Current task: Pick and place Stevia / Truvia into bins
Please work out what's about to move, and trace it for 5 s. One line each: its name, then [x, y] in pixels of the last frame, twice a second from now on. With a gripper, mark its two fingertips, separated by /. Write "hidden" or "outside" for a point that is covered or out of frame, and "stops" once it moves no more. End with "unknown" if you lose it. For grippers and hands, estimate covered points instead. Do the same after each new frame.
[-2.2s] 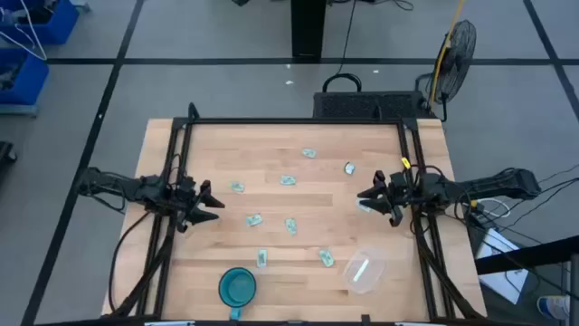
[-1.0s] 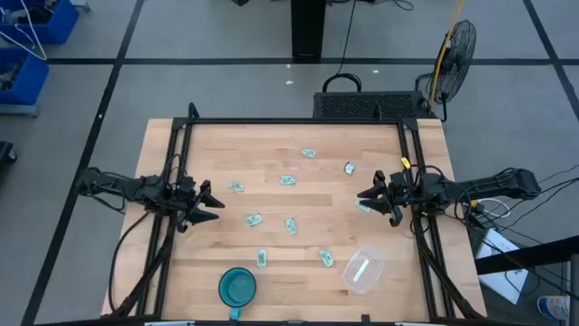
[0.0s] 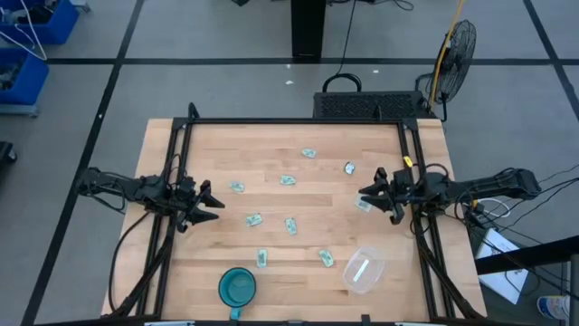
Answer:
green sweetener packet: [363, 205] [363, 205] [363, 205] [363, 205] hidden hidden [363, 204] [365, 221] [369, 248] hidden hidden
robot's left gripper: [224, 208]/[218, 217] [225, 203]/[220, 214] [211, 189]/[205, 203] [198, 177]/[192, 191] [198, 176]/[192, 190] [199, 174]/[193, 187] [199, 172]/[193, 185] [200, 172]/[193, 185] [197, 172]/[188, 183] [197, 172]/[188, 183] [205, 164]/[197, 171]
robot's right gripper: [361, 198]/[359, 192] [364, 173]/[364, 168] [374, 161]/[374, 156] [359, 177]/[362, 172] [357, 201]/[360, 197] [359, 203]/[362, 200] [356, 201]/[356, 201] [358, 212]/[358, 212] [369, 258]/[369, 258] [364, 264]/[364, 264] [359, 265]/[358, 260]

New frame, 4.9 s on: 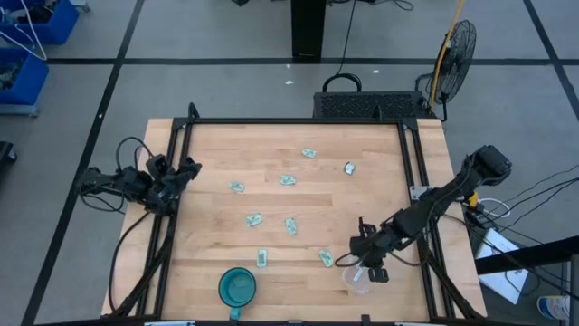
green sweetener packet: [237, 187] [237, 187] [237, 187] [237, 187] [238, 187] [240, 188] [255, 182] [280, 170] [280, 170] [281, 169] [285, 169]
robot's left gripper: [202, 166]/[193, 173] [215, 158]/[216, 167] [220, 186]/[228, 194] [224, 179]/[233, 185] [226, 179]/[235, 184] [230, 182]/[235, 184] [258, 180]/[258, 180] [277, 168]/[277, 168] stops
robot's right gripper: [360, 267]/[359, 262] [342, 226]/[342, 221] [325, 152]/[327, 148] [322, 157]/[325, 150] [322, 157]/[325, 150] [322, 157]/[325, 150] [318, 165]/[321, 160] [291, 173]/[294, 170] [287, 174]/[290, 172] stops

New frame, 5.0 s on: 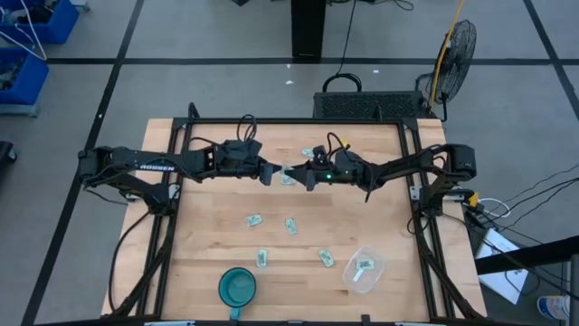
green sweetener packet: [285, 169] [286, 171] [286, 173] [284, 175] [286, 175] [286, 177] [287, 186] [309, 221] [359, 255] [360, 267] [363, 272]
robot's left gripper: [281, 167]/[281, 167] [281, 170]/[281, 170] [281, 170]/[281, 170] [280, 173]/[280, 173] [282, 172]/[282, 173] [280, 177]/[280, 178] [277, 174]/[283, 179] [278, 172]/[284, 178] [273, 154]/[281, 159] [271, 149]/[279, 153] [271, 149]/[279, 154]
robot's right gripper: [285, 171]/[287, 169] [285, 174]/[285, 173] [285, 178]/[287, 176] [285, 175]/[287, 174] [286, 175]/[286, 174] [286, 176]/[286, 176] [286, 180]/[286, 179] [310, 222]/[310, 222] [362, 257]/[362, 257] [368, 272]/[367, 270] [367, 275]/[367, 270]

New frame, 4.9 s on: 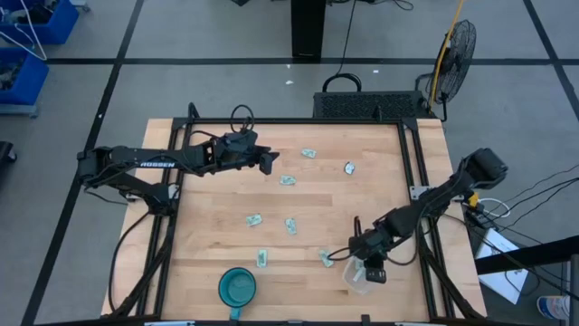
green sweetener packet: [361, 273] [371, 272] [371, 272] [371, 272] [371, 272] [371, 272] [371, 272] [371, 272] [372, 272] [373, 270] [374, 268]
green sweetener packet: [349, 168] [349, 168] [349, 168] [349, 168] [349, 168] [343, 176] [347, 216] [364, 259] [365, 263] [363, 260] [368, 263]
robot's right gripper: [367, 274]/[367, 270] [361, 252]/[361, 246] [348, 180]/[353, 171] [345, 171]/[352, 162] [344, 173]/[351, 165] [345, 170]/[346, 169] [347, 222]/[346, 221] [375, 270]/[374, 268] [371, 268]/[370, 265] [368, 266]/[365, 258] [349, 258]/[343, 247]

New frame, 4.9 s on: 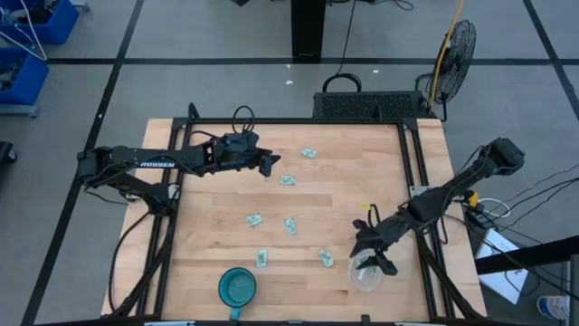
robot's right gripper: [356, 268]/[350, 258] [319, 180]/[321, 168] [306, 168]/[309, 157] [306, 157]/[310, 148] [312, 160]/[316, 152] [308, 157]/[313, 148] [311, 159]/[314, 154] [325, 166]/[326, 165] [355, 229]/[355, 228] [370, 267]/[370, 265] [371, 264]/[371, 257]

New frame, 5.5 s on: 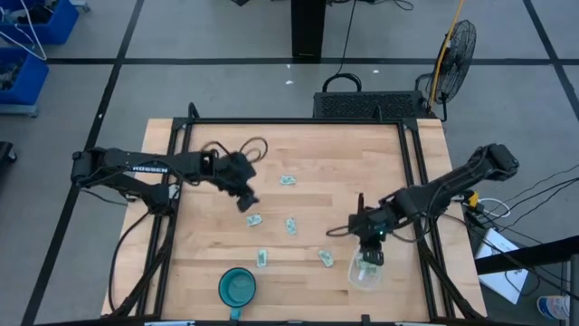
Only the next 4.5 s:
green sweetener packet: [253, 219] [253, 219] [253, 219] [253, 219] [254, 218] [259, 213] [266, 205] [274, 198] [276, 197] [279, 196]
robot's left gripper: [253, 192]/[258, 201] [244, 206]/[249, 215] [243, 210]/[248, 219] [245, 215]/[248, 225] [247, 219]/[249, 228] [254, 220]/[254, 221] [271, 206]/[272, 206] [273, 198]/[273, 199] stops
robot's right gripper: [360, 252]/[360, 245] [324, 223]/[324, 216] [319, 214]/[319, 207] [319, 214]/[319, 207] [319, 213]/[319, 207] [319, 213]/[319, 206] [295, 194]/[298, 191] [283, 198]/[286, 197] [279, 191]/[281, 190] [279, 195]/[281, 193]

